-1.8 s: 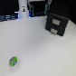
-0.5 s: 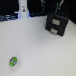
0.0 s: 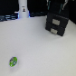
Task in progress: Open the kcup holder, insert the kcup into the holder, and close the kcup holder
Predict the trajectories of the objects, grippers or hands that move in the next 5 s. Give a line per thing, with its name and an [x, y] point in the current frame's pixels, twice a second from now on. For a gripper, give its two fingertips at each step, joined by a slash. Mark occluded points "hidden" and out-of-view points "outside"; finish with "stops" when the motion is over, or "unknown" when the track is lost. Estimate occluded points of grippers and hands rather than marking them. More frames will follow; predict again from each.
black k-cup drawer with silver handle: [57, 21] [57, 21] [57, 21] [57, 21] [57, 21] [57, 21] [57, 23] [56, 25] [56, 26] [55, 28] [55, 29]
robot gripper: [48, 10]/[60, 13] [51, 11]/[62, 15] [52, 16]/[62, 20] [52, 21]/[61, 24] [52, 23]/[60, 26] [52, 23]/[60, 26] [51, 26]/[59, 29] [50, 30]/[59, 33] [49, 33]/[58, 37] [47, 35]/[58, 41] [46, 38]/[57, 45]

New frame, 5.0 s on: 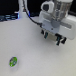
white k-cup with green lid: [14, 64] [14, 64] [14, 64] [14, 64] [14, 64] hidden [14, 64] [14, 63] [14, 63] [16, 58] [23, 43]
robot gripper: [46, 38]/[57, 45] [40, 40]/[50, 50] [33, 42]/[42, 55] [25, 44]/[30, 60] [18, 47]/[18, 65] [14, 51]/[13, 70] [14, 54]/[13, 73] [14, 57]/[13, 74] [15, 57]/[13, 70] [16, 52]/[15, 64] [22, 38]/[25, 47]

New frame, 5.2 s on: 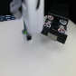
white k-cup with green lid: [27, 37] [38, 23] [50, 13] [56, 13] [61, 12] [62, 13] [59, 16] [58, 19] [58, 21] [59, 20] [59, 16]
robot gripper: [26, 32]/[29, 40] [37, 18]/[41, 24] [47, 9]/[53, 13] [52, 9]/[60, 12] [57, 9]/[65, 12] [58, 11]/[66, 13] [56, 14]/[63, 16] [55, 17]/[62, 19] [55, 19]/[62, 21] [56, 18]/[63, 20] [56, 14]/[63, 16]

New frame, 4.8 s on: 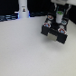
white k-cup with green lid: [59, 17] [58, 16] [57, 18] [56, 19] [56, 18] [56, 21] [55, 23] [55, 24] stops
robot gripper: [56, 15]/[63, 17] [55, 13]/[62, 16] [54, 16]/[61, 18] [53, 17]/[60, 19] [53, 16]/[60, 18] [53, 19]/[60, 21] [52, 22]/[59, 24] [52, 22]/[61, 25] [51, 21]/[62, 24] [51, 19]/[63, 22] [49, 22]/[63, 25]

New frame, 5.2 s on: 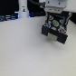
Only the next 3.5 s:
black k-cup drawer with silver handle: [55, 29] [55, 29] [55, 29] [55, 28] [55, 27] [56, 25] [57, 23] [57, 21]
robot gripper: [48, 24]/[62, 27] [48, 31]/[62, 35] [48, 38]/[62, 43] [47, 40]/[59, 40] [50, 39]/[61, 38] [54, 35]/[63, 33] [56, 29]/[63, 27] [57, 25]/[64, 23]

